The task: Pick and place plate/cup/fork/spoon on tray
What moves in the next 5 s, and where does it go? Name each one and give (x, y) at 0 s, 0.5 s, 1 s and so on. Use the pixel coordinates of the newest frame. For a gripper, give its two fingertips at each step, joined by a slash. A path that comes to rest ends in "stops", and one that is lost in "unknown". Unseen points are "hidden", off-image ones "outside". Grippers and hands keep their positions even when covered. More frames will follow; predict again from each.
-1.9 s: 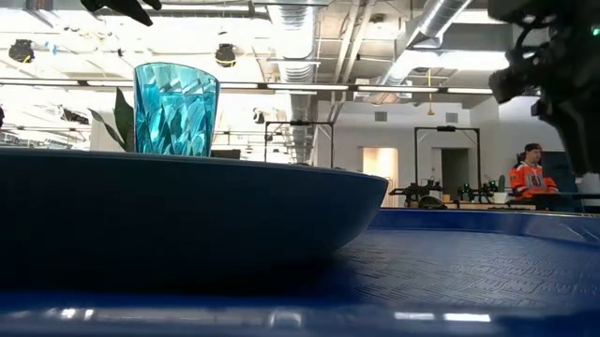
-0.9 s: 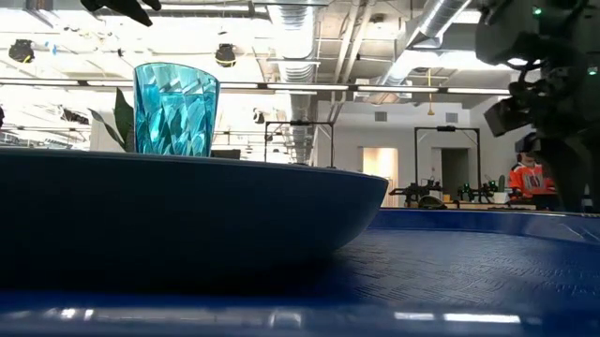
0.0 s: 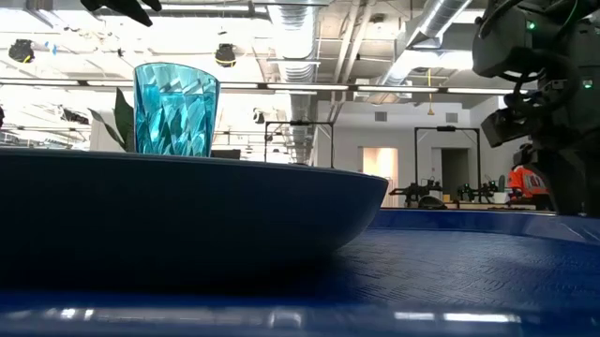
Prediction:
robot's left gripper: (152, 26)/(159, 11) (152, 26)/(159, 11) (152, 26)/(159, 12) (152, 26)/(159, 12) (152, 26)/(159, 12) (152, 25)/(159, 12) (152, 25)/(159, 11) (152, 25)/(159, 12) (154, 26)/(161, 14) (147, 49)/(155, 37) (145, 44)/(153, 32)
robot's right gripper: (598, 224)/(569, 224) (596, 225)/(579, 224) outside outside outside (596, 219)/(578, 212) (583, 195)/(561, 192) (583, 195)/(559, 191) (580, 195)/(554, 192) (581, 206)/(557, 202) (580, 206)/(564, 200)

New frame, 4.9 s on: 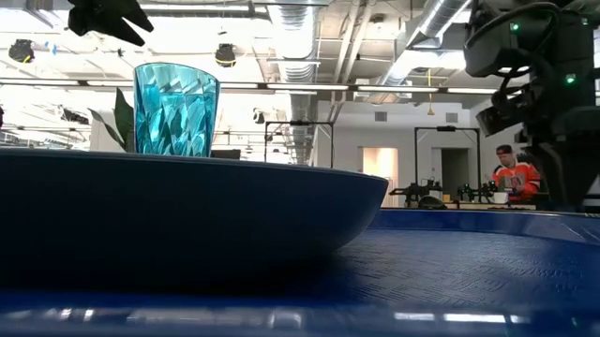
robot's right gripper: (575, 206)/(559, 200) outside/(592, 210) (589, 204)/(577, 201) (582, 178)/(587, 180) (557, 191)/(579, 191) (596, 207)/outside outside outside stops

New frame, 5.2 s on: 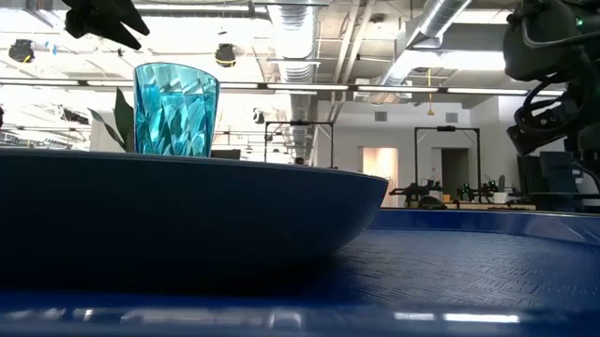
iridescent metal fork: hidden hidden hidden (591, 184) (583, 153) (573, 131) (533, 157) (502, 189) (495, 214) (504, 229) (505, 234)
robot's right gripper: outside outside outside (582, 176)/(582, 176) (553, 138)/(553, 138) (540, 100)/(540, 100) (454, 89)/(454, 89) (416, 148)/(416, 148) (405, 173)/(406, 173) (411, 181)/(411, 181) (417, 183)/(418, 183)

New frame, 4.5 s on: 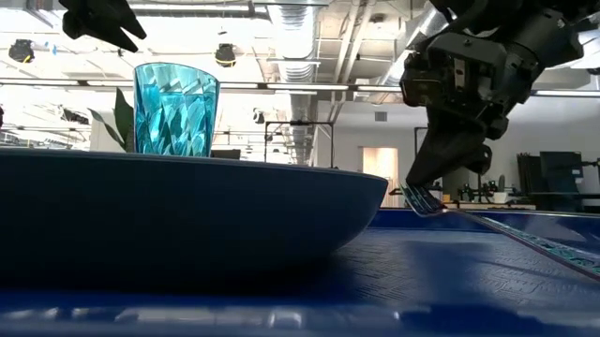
iridescent metal fork: (504, 229) (505, 234) (507, 239) (507, 247) (506, 255) stops
robot's right gripper: (411, 181)/(411, 181) (417, 183)/(418, 183) (424, 188)/(426, 190) (420, 187)/(422, 191) (411, 172)/(419, 185) outside outside outside outside outside outside

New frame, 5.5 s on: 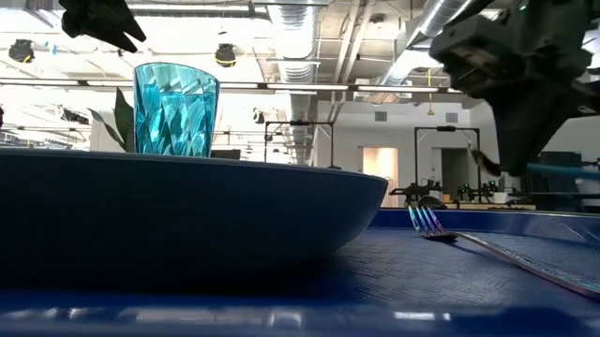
spoon with teal handle: (534, 168) (531, 195) (528, 222) (517, 232) stops
robot's right gripper: (508, 173)/(510, 173) (531, 223)/(533, 223) (524, 228)/(536, 229) (510, 226)/(523, 227) (512, 205)/(520, 206) (471, 203)/(482, 201) (466, 190)/(473, 189) (433, 155)/(436, 160) (432, 157)/(431, 162) (435, 180)/(433, 183) (443, 197)/(442, 197)

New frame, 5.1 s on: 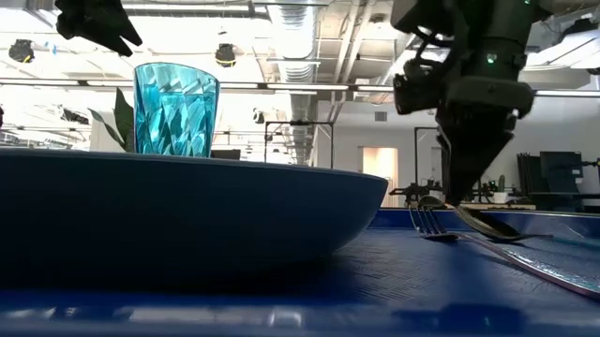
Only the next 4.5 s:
robot's left gripper: (133, 56)/(141, 46) (133, 56)/(141, 46) (133, 56)/(141, 46) (133, 56)/(141, 46) (133, 56)/(141, 46) (144, 46)/(152, 34) (135, 4)/outside (124, 43)/(124, 24) (154, 59)/(155, 36) (155, 97)/(161, 76)
robot's right gripper: (450, 204)/(449, 203) (444, 202)/(444, 202) (450, 202)/(451, 203) (462, 206)/(462, 205) (421, 169)/(425, 173) (366, 9)/(366, 22) outside outside/(441, 3) (465, 39)/(458, 57) (459, 76)/(455, 91)

